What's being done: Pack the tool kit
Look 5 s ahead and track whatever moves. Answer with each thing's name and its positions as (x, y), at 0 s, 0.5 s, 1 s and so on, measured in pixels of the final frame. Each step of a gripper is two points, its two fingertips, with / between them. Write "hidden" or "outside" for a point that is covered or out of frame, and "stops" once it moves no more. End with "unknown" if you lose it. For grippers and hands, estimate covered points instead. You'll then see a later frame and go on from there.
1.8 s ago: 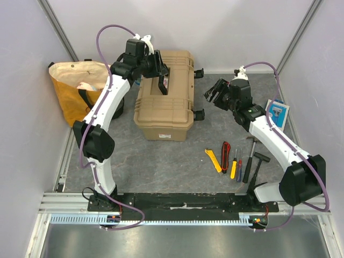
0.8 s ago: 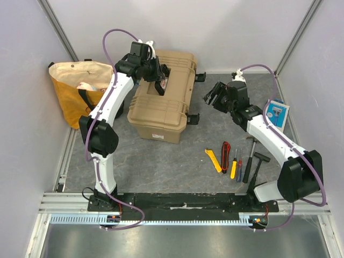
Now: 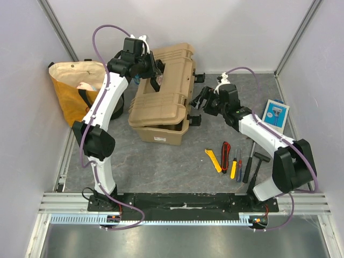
tan toolbox: (162, 95) (157, 94) (156, 95) (159, 95) (162, 95) (173, 95) (176, 96) stops
black tool tray: hidden (161, 84) (160, 85) (168, 85) (173, 84) (180, 84) stops
robot's left gripper: (158, 74)/(160, 73) (142, 71)/(144, 70) (119, 74)/(120, 73) (121, 78)/(122, 77) (124, 79)/(125, 77) (110, 78)/(118, 73) (106, 71)/(115, 66) (104, 71)/(114, 68) (102, 91)/(113, 88) (105, 92)/(115, 88) (106, 91)/(117, 86)
robot's right gripper: (190, 104)/(202, 107) (180, 109)/(191, 111) (183, 107)/(192, 109) (194, 106)/(202, 109) (199, 106)/(207, 109) (208, 105)/(216, 108) (211, 105)/(222, 109) (197, 84)/(212, 85) (169, 89)/(185, 85) (173, 87)/(187, 83) (180, 87)/(188, 86)

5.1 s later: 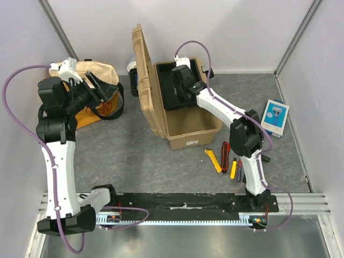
black tool tray: (182, 84) (184, 76) (192, 64) (237, 71) (241, 88) (239, 94) stops
claw hammer: (251, 159) (251, 159) (251, 159) (251, 159) (251, 159) (251, 159) (251, 159) (251, 159) (251, 159) (249, 158) (245, 136)
robot's left gripper: (106, 91)/(117, 86) (107, 90)/(117, 86) (108, 89)/(118, 85) (109, 86)/(119, 82) (110, 85)/(120, 81) (111, 84)/(121, 81) (119, 87)/(129, 85) (124, 85)/(136, 83) (125, 85)/(136, 84) (124, 83)/(136, 82) (124, 81)/(136, 79)
robot's right gripper: (180, 87)/(187, 86) (181, 87)/(185, 86) (192, 67)/(197, 66) (248, 72)/(253, 73) (239, 94)/(243, 95) (236, 97)/(246, 99) (249, 102)/(262, 108) (251, 147)/(260, 152) (250, 151)/(254, 154) (252, 152)/(252, 152) (260, 136)/(260, 136)

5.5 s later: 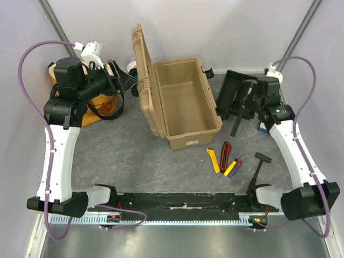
claw hammer: (242, 108) (186, 96) (179, 109) (175, 116) stops
black mallet: (259, 170) (259, 170) (259, 170) (259, 170) (259, 170) (259, 170) (259, 170) (257, 169) (253, 166) (250, 157) (235, 99)
robot's right gripper: (247, 100)/(247, 100) (188, 85)/(188, 85) (178, 105)/(178, 105) (173, 102)/(179, 102) (202, 80)/(214, 82) (259, 119)/(276, 127) (258, 148)/(275, 158) (245, 160)/(258, 172) (248, 162)/(252, 165) (254, 157)/(254, 157) (249, 87)/(249, 87)

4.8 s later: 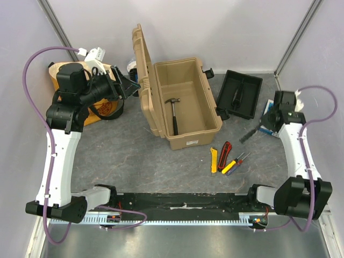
black tool tray: (239, 95) (239, 95) (239, 95) (239, 95) (239, 95) (239, 95) (239, 95) (240, 96) (241, 95) (249, 84) (241, 65)
black mallet: (258, 128) (214, 79) (185, 100) (184, 106) stops
robot's right gripper: (263, 124)/(263, 124) (209, 73)/(209, 73) (185, 96)/(185, 96) (185, 98)/(185, 98) (183, 84)/(192, 83) (231, 66)/(246, 70) (233, 90)/(244, 93) (239, 93)/(244, 94) (239, 96)/(241, 97) (248, 86)/(252, 87) (242, 64)/(247, 65)

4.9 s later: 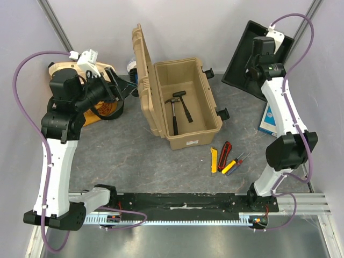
black tool tray: (258, 62) (202, 73) (187, 98) (187, 100) (187, 103) stops
robot's left gripper: (123, 86)/(135, 84) (123, 87)/(135, 86) (122, 88)/(135, 86) (123, 88)/(135, 87) (122, 88)/(135, 87) (122, 88)/(134, 86) (121, 87)/(133, 86) (121, 88)/(133, 86) (126, 86)/(137, 88) (134, 87)/(144, 91) (131, 85)/(142, 88)
robot's right gripper: (253, 63)/(259, 65) (200, 76)/(205, 76) (184, 98)/(189, 98) (185, 102)/(190, 101) (186, 106)/(191, 104) (185, 107)/(190, 105) (185, 107)/(190, 105) (180, 98)/(193, 96) (224, 99)/(238, 103) (246, 139)/(251, 142) (238, 164)/(242, 166)

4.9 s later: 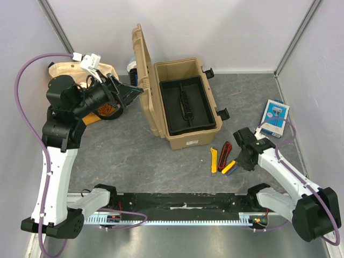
blue and red screwdriver: (238, 164) (238, 164) (238, 164) (237, 119) (202, 106) (198, 107) (195, 108) stops
robot's right gripper: (241, 166)/(244, 168) (236, 162)/(240, 165) (237, 165)/(238, 166) (240, 122)/(240, 122) (203, 103)/(203, 103) (198, 107)/(202, 106) (205, 96)/(214, 95) (249, 117)/(258, 122) (237, 151)/(244, 156) (232, 156)/(237, 160) (236, 157)/(236, 157)

